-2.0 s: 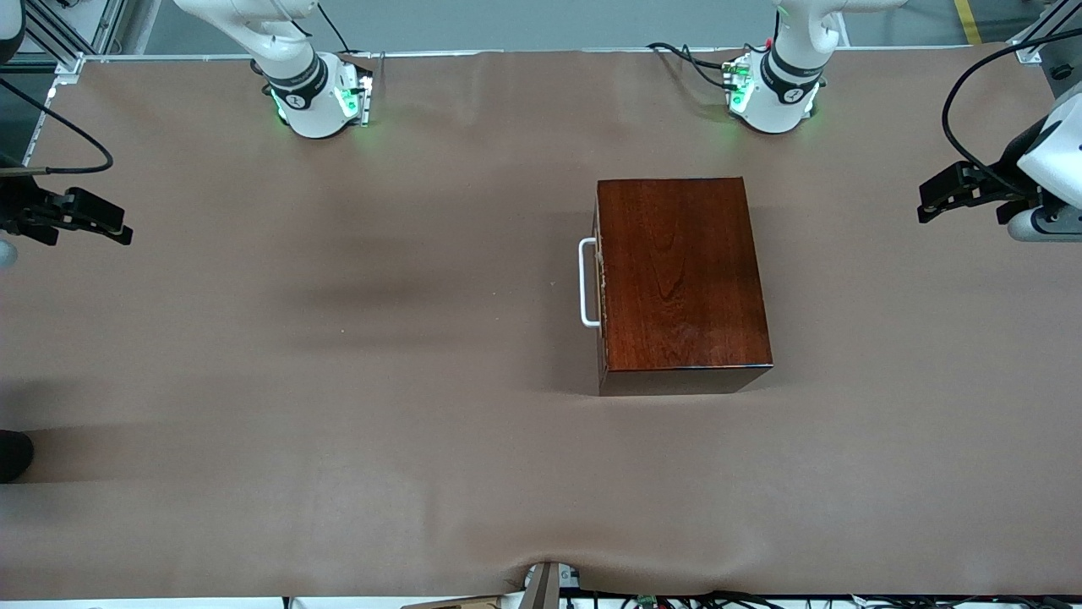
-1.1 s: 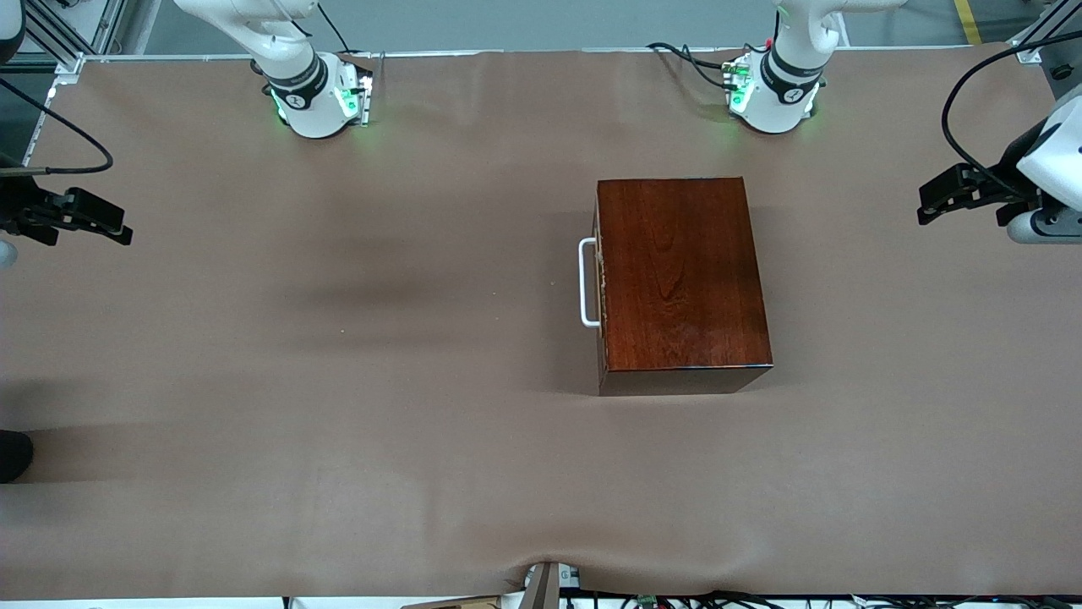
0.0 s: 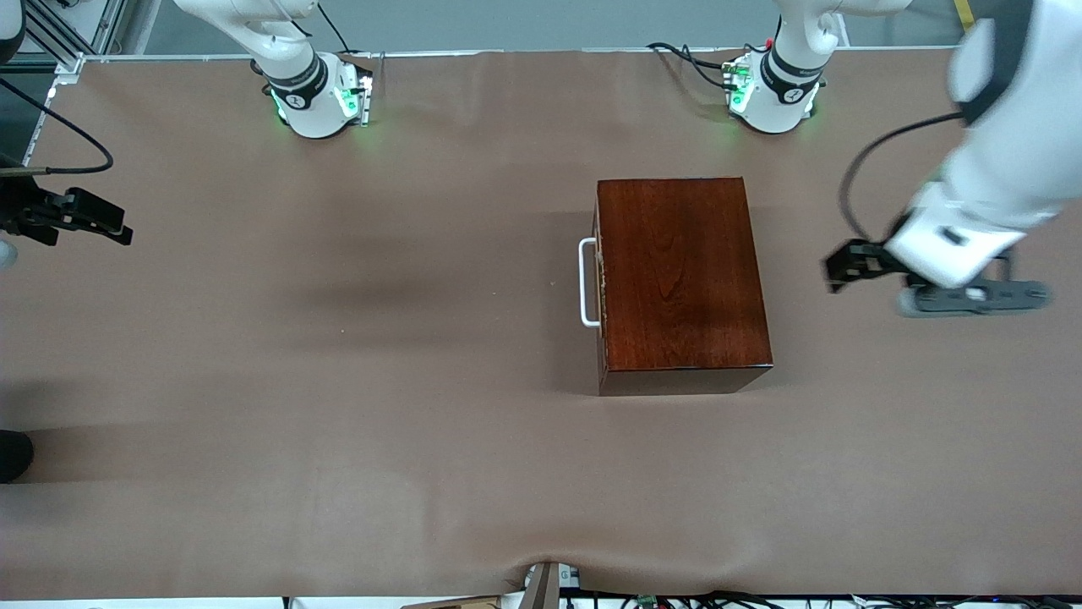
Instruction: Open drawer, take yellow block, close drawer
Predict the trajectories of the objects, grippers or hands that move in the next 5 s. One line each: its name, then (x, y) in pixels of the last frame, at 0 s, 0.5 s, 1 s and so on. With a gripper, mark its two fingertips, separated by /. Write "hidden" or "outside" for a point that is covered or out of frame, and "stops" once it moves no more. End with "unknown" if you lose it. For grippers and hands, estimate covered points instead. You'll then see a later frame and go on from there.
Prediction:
robot's left gripper: (837, 289)/(907, 286) (725, 286)/(789, 276) (618, 290)/(673, 273) (564, 286)/(617, 268) (525, 287)/(577, 277) (535, 298)/(584, 291) (540, 295)/(588, 289) (540, 292)/(587, 287) (538, 290)/(585, 285) (535, 290)/(581, 285) (522, 290)/(568, 285)

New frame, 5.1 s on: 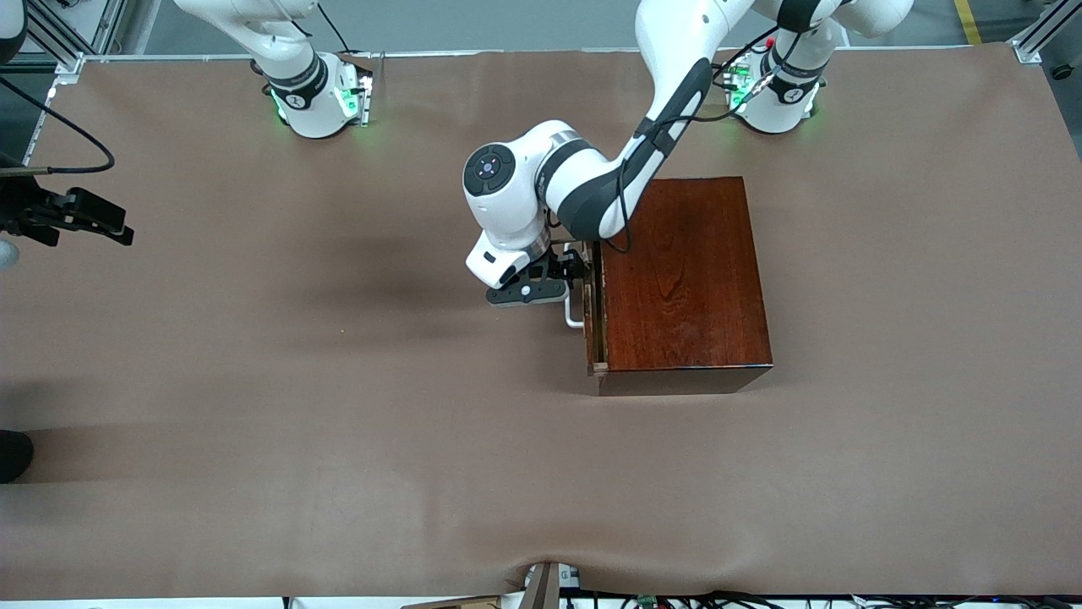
wooden drawer with white handle: (651, 283) (646, 284) (631, 284) (618, 285) (607, 286) (594, 286) stops
yellow block: hidden hidden (600, 326) (595, 327) (582, 328) (569, 328) stops
robot's left gripper: (521, 290)/(568, 285) (517, 289)/(564, 283) (497, 288)/(545, 284) (487, 287)/(534, 284) (478, 286)/(526, 285) (460, 286)/(508, 287) (455, 287)/(504, 289) (439, 282)/(491, 284) (495, 289)/(553, 280) (625, 320)/(678, 294) (728, 318)/(779, 288)
robot's right gripper: (59, 239)/(128, 238) (59, 239)/(128, 238) (59, 239)/(128, 238) (60, 239)/(129, 238) (60, 239)/(129, 238) (60, 239)/(129, 238) (60, 239)/(129, 239) (61, 239)/(130, 239) (76, 243)/(146, 239) (257, 243)/(321, 253) (387, 232)/(421, 277)

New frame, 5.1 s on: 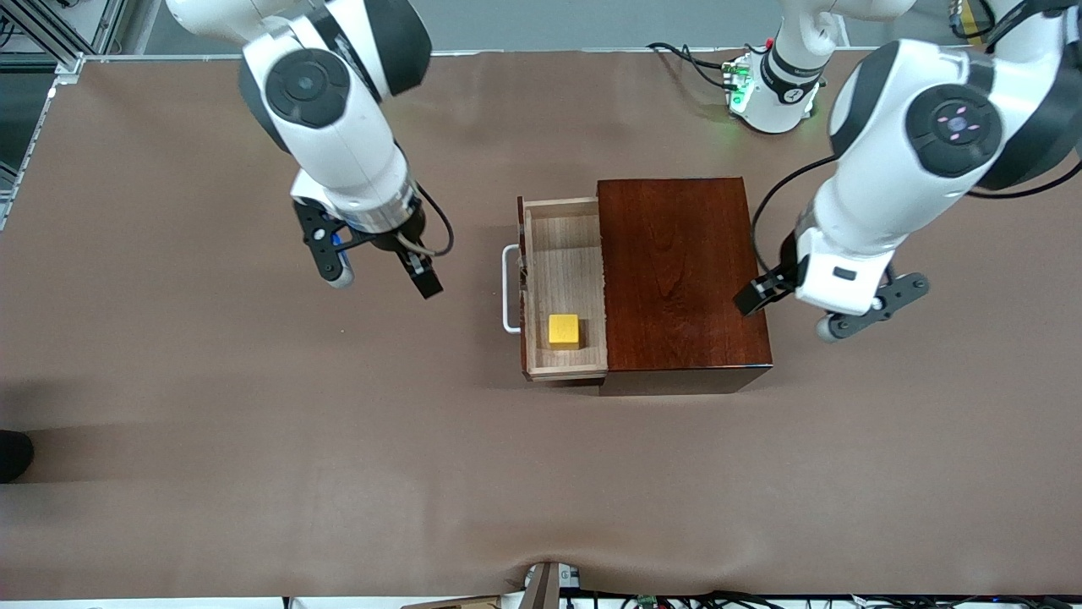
yellow block: (563, 330) (563, 330) (563, 330) (563, 330) (563, 330) (552, 319) (523, 288) (494, 258) (407, 254) (295, 262) (288, 290)
robot's left gripper: (745, 311)/(797, 283) (778, 293)/(833, 269) (814, 289)/(868, 261) (832, 287)/(880, 252) (847, 295)/(878, 247) (887, 303)/(904, 248) (874, 299)/(874, 239) (836, 306)/(823, 245) (722, 308)/(720, 249) (606, 314)/(596, 259) (522, 304)/(514, 255)
robot's right gripper: (407, 239)/(432, 288) (467, 249)/(475, 302) (534, 259)/(541, 308) (562, 290)/(567, 336) (561, 304)/(564, 349) (559, 309)/(561, 353) (562, 309)/(564, 336) (521, 251)/(526, 282) (373, 237)/(394, 263) (251, 246)/(279, 256) (273, 283)/(300, 285)

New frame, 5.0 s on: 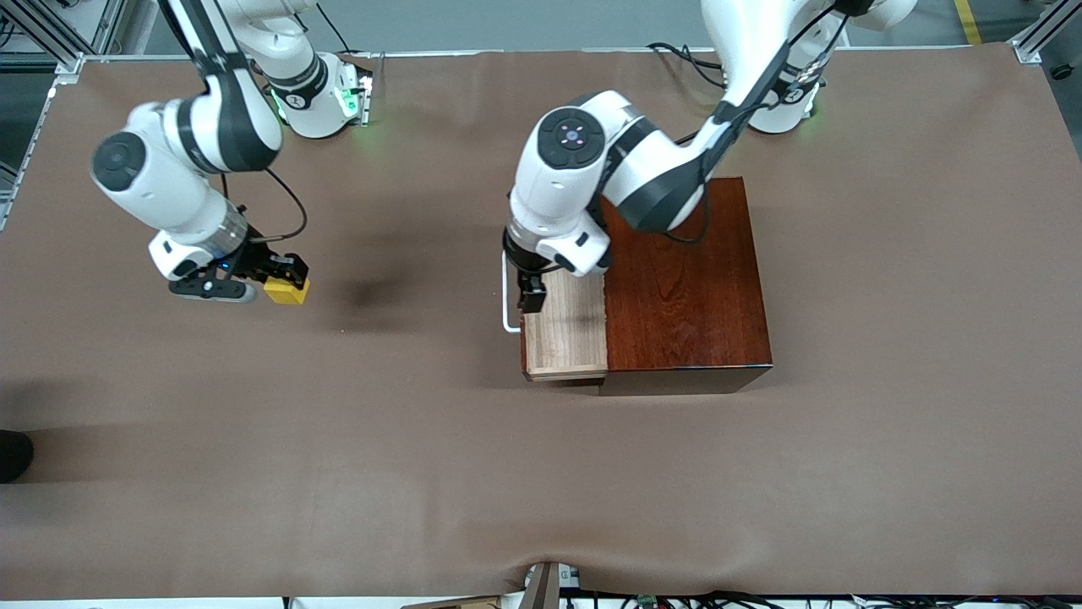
wooden drawer with white handle: (588, 288) (588, 288) (588, 288) (588, 288) (591, 288) (601, 288) (617, 287) (637, 285) (659, 284) stops
yellow block: (287, 289) (313, 306) (330, 306) stops
robot's left gripper: (523, 305)/(515, 255) (508, 306)/(504, 259) (504, 302)/(503, 257) (511, 304)/(511, 260) (512, 301)/(513, 257) (528, 301)/(527, 257) (540, 303)/(539, 259) (563, 302)/(561, 258) (593, 303)/(588, 259) stops
robot's right gripper: (272, 283)/(299, 284) (298, 304)/(323, 302) (314, 304)/(339, 302) (321, 300)/(346, 300) (285, 299)/(326, 302) (156, 244)/(209, 249) (58, 197)/(125, 206) (68, 191)/(136, 198) stops

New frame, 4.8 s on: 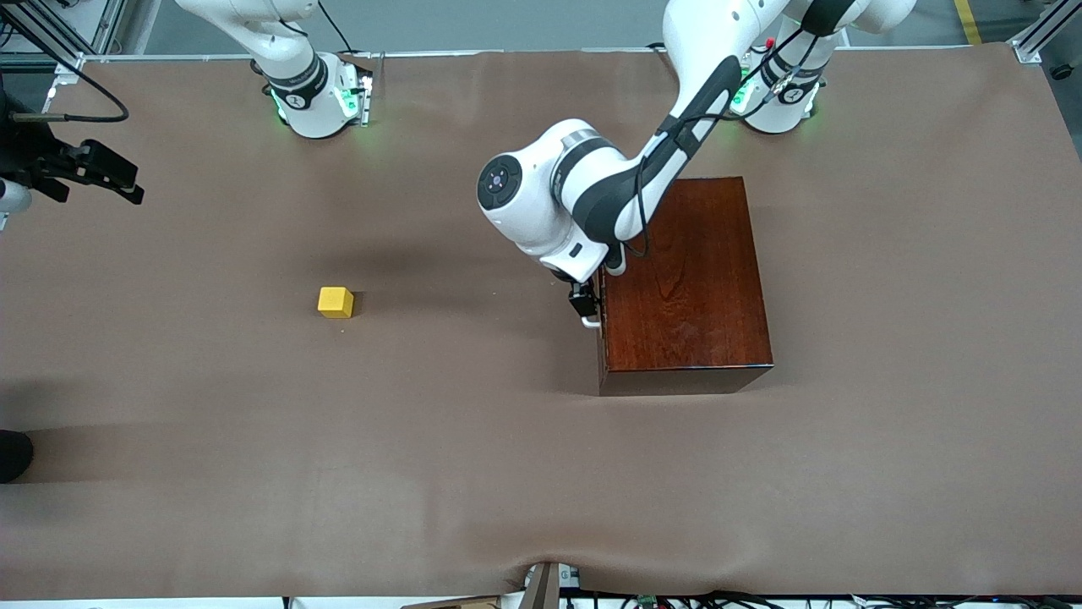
robot's left gripper: (596, 304)/(591, 259) (601, 314)/(596, 269) (609, 323)/(602, 277) (609, 323)/(602, 277) (609, 323)/(602, 277) (603, 322)/(597, 275) (603, 322)/(597, 275) (627, 349)/(616, 300) (660, 365)/(645, 314) (857, 422)/(829, 359) (954, 388)/(936, 321)

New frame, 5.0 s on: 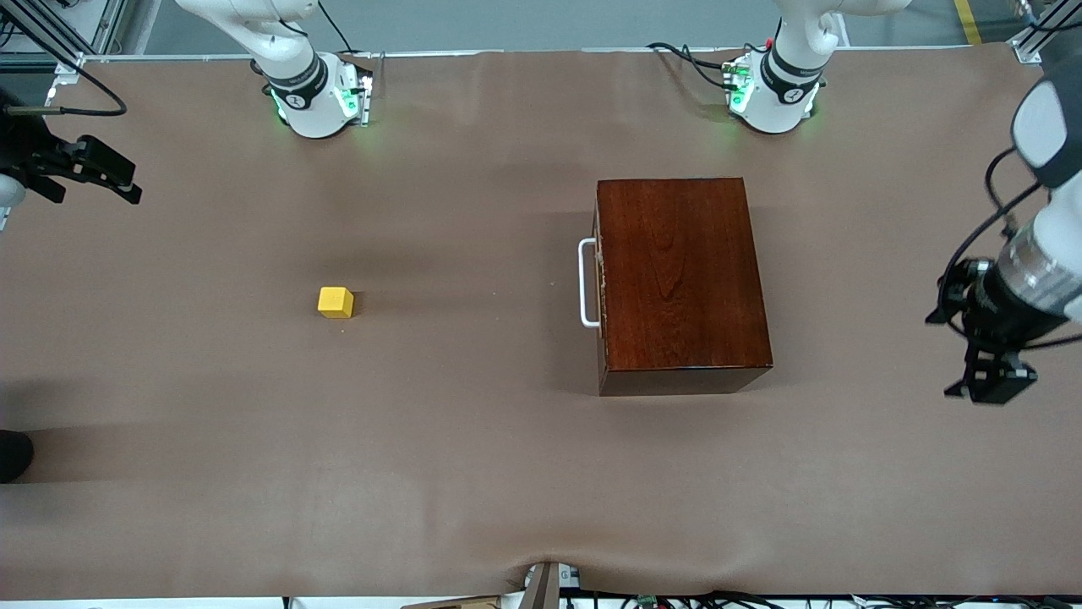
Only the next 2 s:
robot's left gripper: (954, 391)/(936, 324) (980, 320)/(992, 262) (955, 264)/(998, 225) (926, 228)/(993, 215) (912, 210)/(986, 216)

